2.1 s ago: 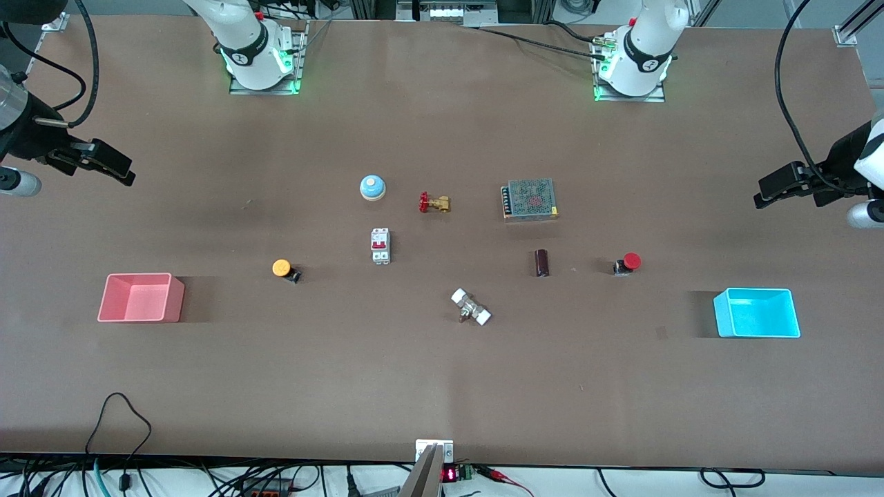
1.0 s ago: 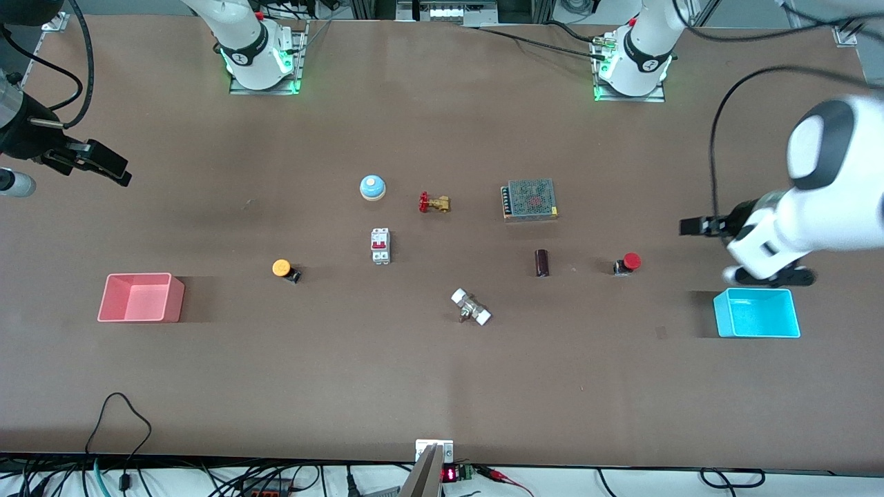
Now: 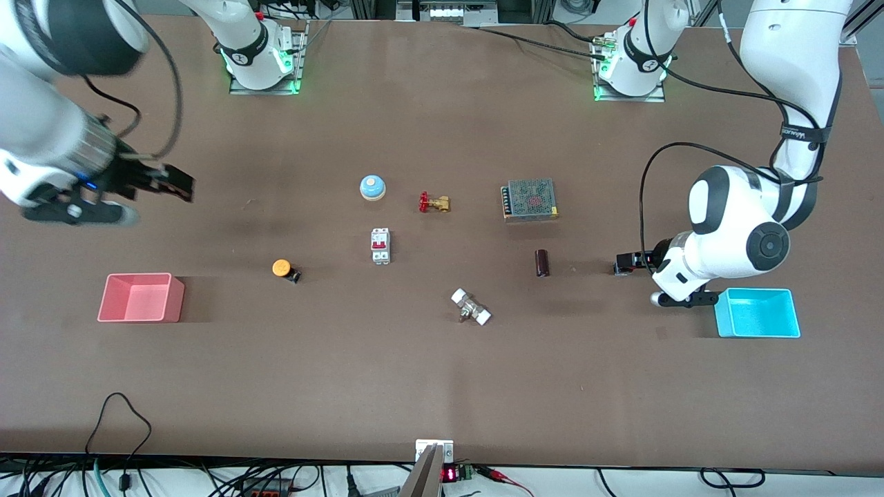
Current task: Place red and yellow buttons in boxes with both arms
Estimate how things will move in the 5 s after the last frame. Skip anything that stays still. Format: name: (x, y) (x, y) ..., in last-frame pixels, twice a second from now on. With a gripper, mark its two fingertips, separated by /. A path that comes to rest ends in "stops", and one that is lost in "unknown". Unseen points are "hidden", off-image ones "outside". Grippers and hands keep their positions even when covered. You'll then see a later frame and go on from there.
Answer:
yellow push button: (286, 271) (286, 271) (286, 271) (286, 271) (286, 271) (286, 271) (286, 271) (286, 271) (283, 271) (226, 276) (155, 282)
red push button: (627, 264) (627, 264) (627, 264) (627, 264) (633, 266) (666, 273) (731, 277) (770, 301) (772, 306) (764, 307) (756, 308)
robot's left gripper: (618, 263)/(654, 262) (609, 264)/(644, 264) (607, 263)/(641, 263) (608, 265)/(637, 264) (613, 266)/(629, 265) (654, 272)/(672, 271) (721, 276)/(739, 273) (755, 304)/(773, 302) (763, 307)/(781, 305) (748, 306)/(765, 305) (741, 310)/(757, 309)
robot's right gripper: (137, 197)/(189, 199) (197, 263)/(243, 262) (224, 283)/(265, 282) (244, 280)/(283, 278) (254, 279)/(292, 276) (257, 277)/(294, 274) (265, 276)/(295, 273) (272, 276)/(291, 275) (274, 277)/(288, 276) (192, 272)/(209, 268) (89, 273)/(108, 268)

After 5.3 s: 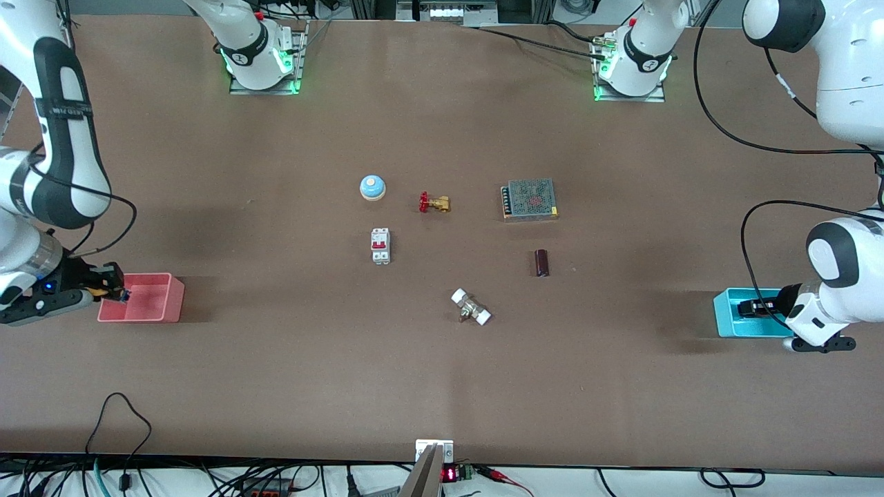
yellow push button: (116, 286) (138, 297) (141, 297) (144, 297) stops
robot's left gripper: (739, 310)/(759, 309) (744, 315)/(782, 314) (764, 311)/(810, 314) (756, 271)/(808, 273) (766, 228)/(822, 226) (754, 215)/(809, 215) (754, 197)/(808, 196) (753, 197)/(807, 196) (754, 196)/(808, 195) (747, 201)/(800, 200) (746, 198)/(799, 197)
robot's right gripper: (100, 299)/(118, 294) (122, 308)/(138, 302) (131, 308)/(146, 301) (136, 309)/(150, 303) (135, 309)/(152, 302) (133, 310)/(153, 301) (127, 311)/(156, 299) (123, 313)/(153, 300) (112, 269)/(153, 257) (107, 205)/(160, 200) (92, 203)/(145, 201)

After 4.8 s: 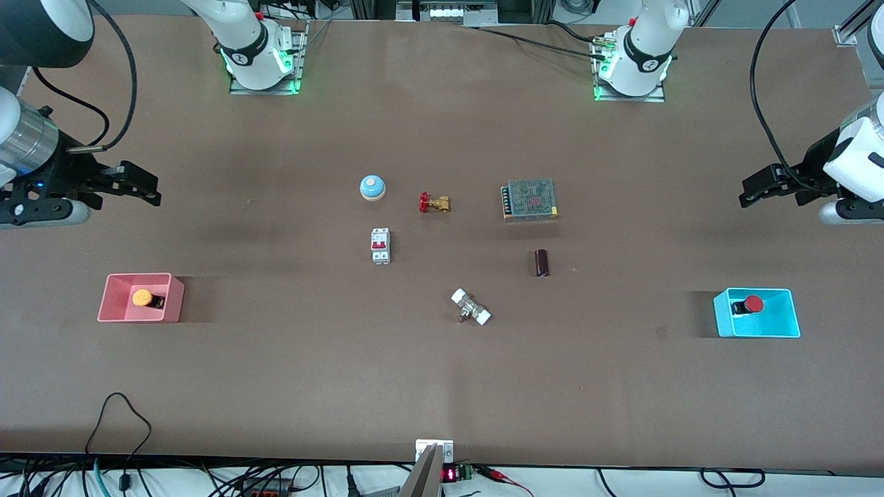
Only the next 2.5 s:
robot's left gripper: (743, 202)/(795, 201) (750, 190)/(804, 189) (748, 188)/(802, 188) (747, 189)/(800, 189) (755, 192)/(807, 190) (756, 190)/(808, 189)

